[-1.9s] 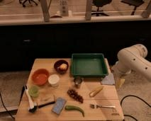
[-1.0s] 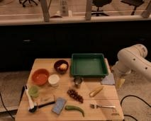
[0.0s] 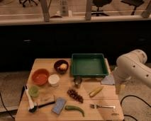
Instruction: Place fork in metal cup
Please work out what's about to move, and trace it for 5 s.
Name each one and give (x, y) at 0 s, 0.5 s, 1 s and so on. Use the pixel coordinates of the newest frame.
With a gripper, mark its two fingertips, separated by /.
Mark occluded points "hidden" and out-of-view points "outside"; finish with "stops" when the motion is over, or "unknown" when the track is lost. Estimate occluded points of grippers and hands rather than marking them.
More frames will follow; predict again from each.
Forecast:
robot's right gripper: (118, 95)/(112, 77) (116, 99)/(109, 81) (113, 106)/(105, 86) (108, 111)/(100, 92) (106, 114)/(98, 95) (105, 117)/(97, 97) (104, 118)/(96, 99) (103, 119)/(96, 100) (103, 120)/(96, 101) (102, 120)/(96, 102) (101, 116)/(98, 106)

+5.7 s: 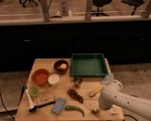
metal fork: (102, 109) (102, 109) (102, 109) (102, 109) (102, 109) (102, 109) (102, 109) (102, 109) (102, 109) (102, 108) (101, 106)
robot's right gripper: (101, 110)/(100, 109) (101, 109)/(100, 107) (99, 107)/(98, 105) (98, 104)/(97, 102) (102, 112)/(97, 99) (105, 119)/(99, 99) (106, 119)/(99, 100) (105, 119)/(99, 100) (104, 114)/(102, 107) (104, 112)/(104, 111) (104, 112)/(103, 111)

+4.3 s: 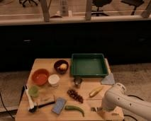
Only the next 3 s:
metal fork: (103, 108) (102, 107) (100, 105) (99, 104) (98, 103) (96, 101) (95, 100)
robot's right gripper: (104, 112)/(104, 110) (104, 112)/(103, 110) (103, 110)/(102, 109) (102, 107)/(102, 106) (99, 105)/(98, 103) (98, 106)/(95, 99) (95, 101)/(94, 100)

